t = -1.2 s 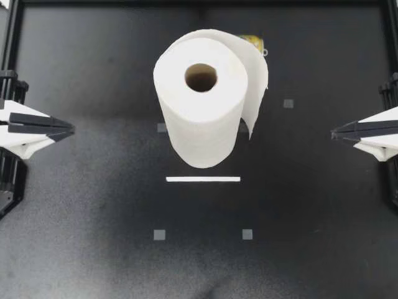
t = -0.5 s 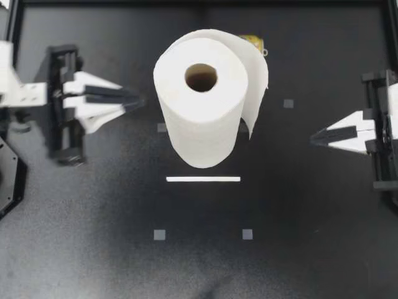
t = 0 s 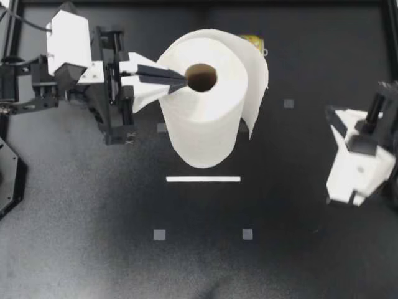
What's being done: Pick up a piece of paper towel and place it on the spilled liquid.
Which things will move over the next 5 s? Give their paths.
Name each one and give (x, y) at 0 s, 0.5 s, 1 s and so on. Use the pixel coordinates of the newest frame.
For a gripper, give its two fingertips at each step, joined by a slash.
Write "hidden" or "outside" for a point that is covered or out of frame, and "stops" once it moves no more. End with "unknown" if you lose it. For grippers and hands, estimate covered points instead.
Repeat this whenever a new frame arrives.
white paper towel sheet: (245, 81) (245, 81) (245, 81) (245, 81) (247, 82) (250, 85) (253, 93) (277, 111) (284, 120) (293, 100) (297, 78)
robot's left gripper: (175, 78)/(176, 82) (178, 76)/(179, 80) (179, 76)/(180, 80) (178, 77)/(179, 81) (177, 78)/(178, 82) (175, 80)/(176, 84) (173, 83)/(174, 87) (173, 83)/(174, 87) (179, 80)/(180, 83) (177, 69)/(178, 73) (168, 63)/(169, 68)
robot's right gripper: (334, 114)/(335, 112) (291, 137)/(295, 132) (255, 137)/(300, 107) (247, 109)/(293, 84) (240, 99)/(278, 76) (264, 92)/(264, 92) (268, 101)/(268, 101) (309, 121)/(309, 121) (320, 123)/(320, 123) (331, 86)/(331, 86) (327, 75)/(327, 75)

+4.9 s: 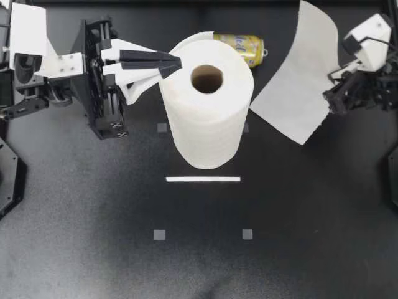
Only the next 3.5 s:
white paper towel sheet: (302, 80) (279, 69) (286, 59) stops
robot's left gripper: (168, 64)/(169, 68) (157, 63)/(158, 68) (149, 65)/(150, 69) (149, 65)/(150, 69) (149, 64)/(150, 69) (151, 76)/(151, 80) (151, 81)/(152, 86) (154, 99)/(155, 103)
robot's right gripper: (333, 75)/(333, 75) (302, 60)/(302, 60) (301, 45)/(302, 44) (298, 48)/(328, 25) (309, 48)/(344, 24) (330, 87)/(362, 63) (337, 110)/(348, 91) (345, 133)/(343, 114)

